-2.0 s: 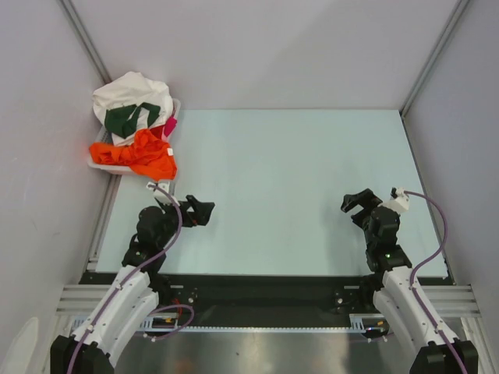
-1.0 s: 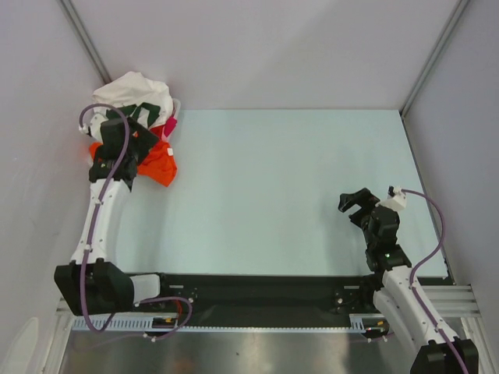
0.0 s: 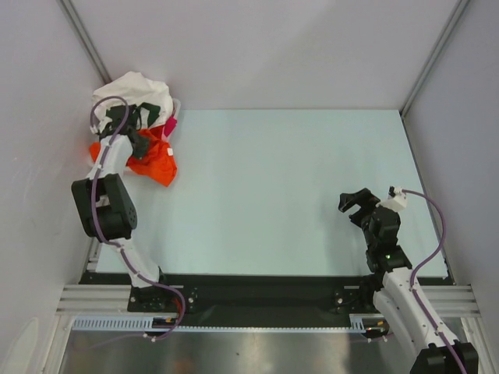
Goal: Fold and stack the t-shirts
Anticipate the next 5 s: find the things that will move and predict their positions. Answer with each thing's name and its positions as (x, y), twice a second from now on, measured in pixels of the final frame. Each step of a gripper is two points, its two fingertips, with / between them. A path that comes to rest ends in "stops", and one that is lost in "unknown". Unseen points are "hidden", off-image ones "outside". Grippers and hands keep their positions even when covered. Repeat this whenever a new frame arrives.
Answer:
orange t-shirt: (142, 155) (146, 145) (151, 130) (276, 172) (252, 89) (186, 132) (250, 169) (277, 179) stops
robot's left gripper: (145, 152)/(145, 152) (121, 113)/(121, 113) (95, 6)/(95, 6) (295, 49)/(295, 49) (174, 39)/(174, 39) outside (254, 49)/(261, 37) (221, 166)/(244, 156) (231, 186)/(254, 184) (250, 185)/(269, 186) (262, 187)/(272, 188)
robot's right gripper: (342, 194)/(360, 207) (342, 195)/(360, 207) (342, 195)/(361, 207) (344, 194)/(362, 207) (344, 195)/(362, 207) (339, 196)/(357, 206) (339, 196)/(357, 206) (341, 196)/(351, 202) (316, 184)/(328, 190) (311, 198)/(320, 204) (310, 203)/(310, 203)

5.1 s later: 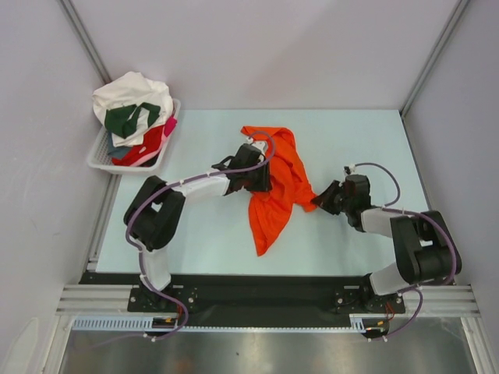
orange t-shirt: (278, 180) (281, 180) (270, 174) (269, 169) (272, 186) (274, 204) (276, 206) (276, 206) (276, 206) (276, 206) (269, 206)
robot's left gripper: (265, 188)/(272, 188) (252, 185)/(252, 185) (181, 128)/(181, 128) (178, 116)/(178, 116) (169, 111)/(169, 111) (210, 131)/(227, 122) (206, 193)/(229, 188) (222, 233)/(238, 231) (232, 230)/(245, 228) (241, 225)/(242, 225) (221, 178)/(221, 178)
robot's right gripper: (313, 201)/(313, 201) (340, 193)/(340, 193) (369, 204)/(369, 204) (369, 196)/(369, 196) (371, 199)/(371, 199) (354, 206)/(356, 208) (353, 209)/(357, 212) (353, 218)/(357, 222) (353, 219)/(357, 222) (354, 218)/(358, 222) (347, 216)/(360, 227)

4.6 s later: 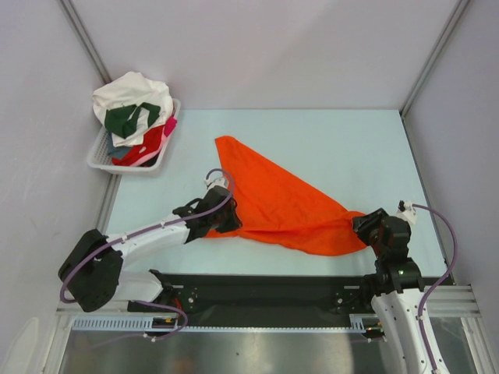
orange t-shirt: (276, 206) (267, 206) (255, 204) (245, 200) (245, 200) (245, 200) (246, 201) (256, 197) (267, 167) (265, 147) (278, 189)
robot's left gripper: (241, 223)/(241, 223) (211, 160)/(211, 160) (181, 152)/(181, 152) (182, 158)/(182, 158) (182, 159)/(182, 159) (182, 161)/(182, 161) (183, 162)/(183, 162) (183, 161)/(183, 161) (169, 97)/(169, 97) (110, 113)/(110, 113) (158, 119)/(158, 119)
robot's right gripper: (354, 218)/(358, 222) (345, 216)/(358, 228) (322, 225)/(335, 233) (307, 236)/(317, 240) (306, 230)/(316, 235) (306, 234)/(314, 240) (311, 231)/(311, 231) (316, 192)/(316, 192) (369, 98)/(369, 98) (425, 109)/(425, 109) (433, 92)/(433, 92)

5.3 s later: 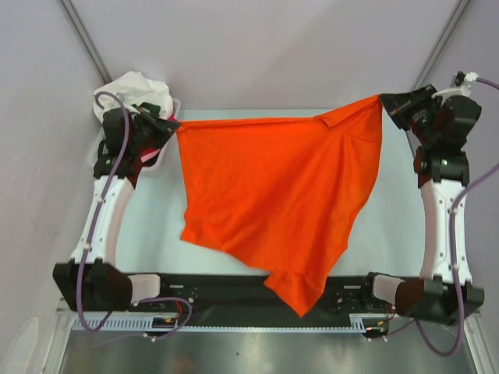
orange t-shirt: (279, 190) (272, 103) (269, 108) (273, 148) (276, 162) (276, 162) (275, 156) (275, 154) stops
robot's left gripper: (178, 124)/(178, 124) (176, 33)/(176, 33) (200, 132)/(200, 132) (208, 182)/(208, 182) (206, 213)/(206, 213) (206, 199)/(206, 199) (208, 187)/(208, 187) (205, 180)/(205, 180) (205, 176)/(205, 176) (204, 175)/(206, 168) (189, 174)/(196, 159)
robot's right gripper: (383, 95)/(383, 95) (409, 4)/(409, 4) (361, 114)/(361, 114) (359, 169)/(359, 169) (360, 199)/(360, 199) (352, 183)/(352, 183) (350, 148)/(350, 148) (340, 135)/(340, 135) (336, 130)/(336, 130) (327, 121)/(335, 128) (331, 143)/(341, 151)

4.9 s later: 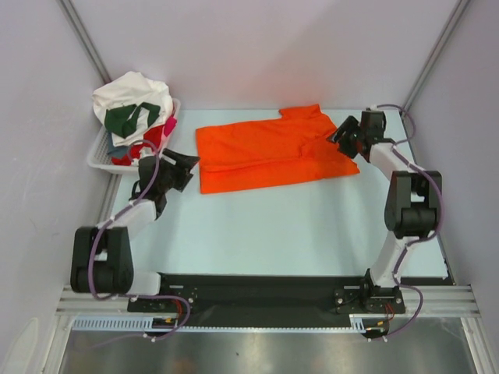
orange t-shirt: (275, 151) (275, 151) (275, 151) (275, 151) (275, 152) (277, 157) (269, 166) (269, 166) (271, 161) (274, 157) (274, 178)
robot's left gripper: (192, 174)/(198, 158) (197, 198)/(203, 185) (203, 202)/(209, 190) (203, 198)/(207, 188) (204, 188)/(204, 188) (195, 178)/(195, 178) (189, 201)/(189, 201) (189, 203)/(189, 203) (191, 199)/(191, 199) (185, 167)/(185, 167) (188, 213)/(188, 213)
robot's right gripper: (329, 139)/(338, 148) (337, 164)/(345, 175) (345, 167)/(350, 175) (350, 173)/(350, 173) (350, 174)/(350, 174) (352, 186)/(354, 189) (351, 201)/(357, 211) (344, 190)/(349, 199) (352, 188)/(352, 188) (367, 152)/(367, 152) (361, 202)/(361, 202)

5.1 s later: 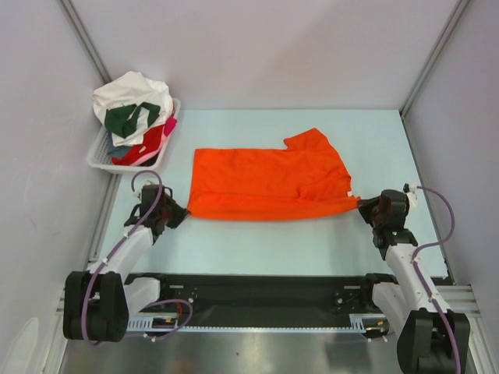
orange t-shirt: (274, 181) (274, 184) (274, 188) stops
robot's left gripper: (188, 213)/(188, 213) (186, 225)/(186, 224) (167, 209)/(183, 194) (176, 175)/(192, 161) (181, 161)/(197, 149) (181, 159)/(198, 148) (188, 162)/(202, 153) (187, 158)/(198, 151) (191, 157)/(200, 152) (195, 157)/(195, 157) (196, 148)/(196, 148)
robot's right gripper: (360, 202)/(360, 202) (361, 218)/(362, 218) (360, 182)/(368, 189) (338, 135)/(345, 141) (318, 129)/(325, 133) (315, 136)/(317, 137) (322, 142)/(322, 142) (324, 131)/(324, 131) (320, 128)/(320, 128) (318, 135)/(318, 135) (328, 129)/(328, 129)

